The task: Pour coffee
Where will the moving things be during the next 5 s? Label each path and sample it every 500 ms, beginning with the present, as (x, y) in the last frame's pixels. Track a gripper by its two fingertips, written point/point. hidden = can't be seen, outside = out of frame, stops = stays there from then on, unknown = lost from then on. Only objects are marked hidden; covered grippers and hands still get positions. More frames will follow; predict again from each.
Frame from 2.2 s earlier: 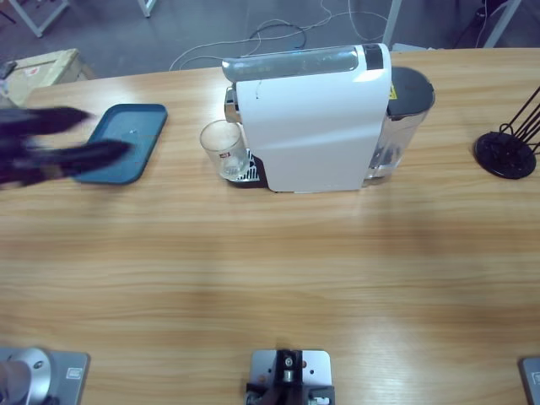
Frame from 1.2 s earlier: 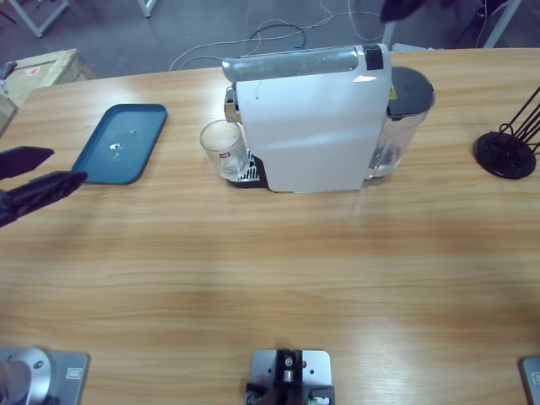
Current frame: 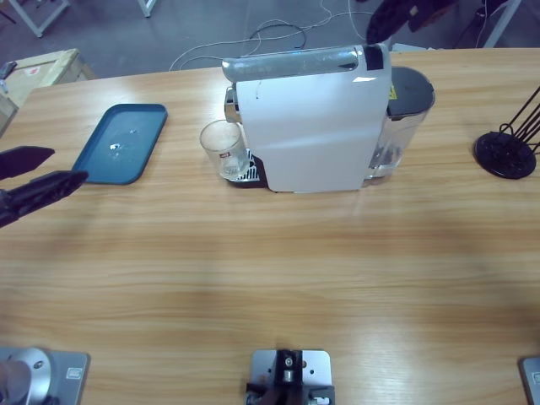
left gripper: (55, 150)/(89, 174) (57, 150)/(89, 174) (54, 149)/(92, 175) (53, 147)/(98, 178) (59, 148)/(104, 178) (65, 150)/(110, 179) (71, 154)/(114, 187) (74, 179)/(109, 225) (73, 180)/(108, 227) (75, 178)/(110, 226) (78, 178)/(113, 226)
right gripper: (356, 1)/(368, 44) (351, 9)/(364, 48) (355, 7)/(368, 46) (359, 0)/(372, 41) outside outside (538, 167)/(537, 226) (538, 168)/(507, 231) (530, 168)/(493, 230) (517, 171)/(481, 234) (507, 174)/(470, 236)

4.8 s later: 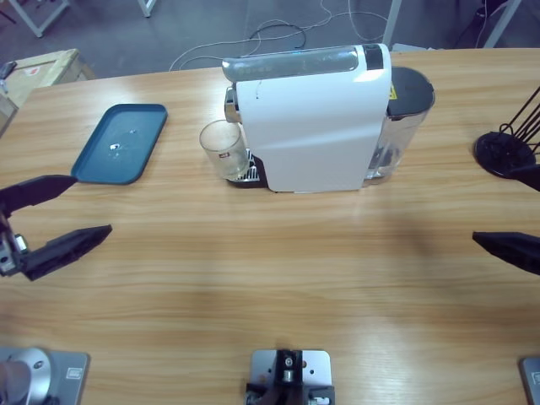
clear glass cup: (225, 149) (225, 149) (225, 149) (225, 149) (225, 149) (230, 148) (233, 147) (221, 145) (156, 143) (105, 141) (105, 141)
left gripper: (78, 179)/(112, 227) (79, 177)/(114, 225) (80, 174)/(116, 222) (82, 172)/(117, 220) (157, 155)/(191, 186) (194, 143)/(228, 167) (217, 136)/(247, 156) (216, 135)/(239, 149) (150, 130)/(174, 140) (98, 130)/(123, 139) (96, 146)/(125, 169)
right gripper: (509, 173)/(472, 235) (503, 176)/(467, 237) (498, 179)/(462, 239) (492, 181)/(456, 241) (492, 181)/(456, 241) (492, 181)/(456, 241) (492, 181)/(456, 241) (492, 181)/(456, 241) (492, 181)/(456, 242) (491, 182)/(455, 243) (487, 184)/(452, 246)

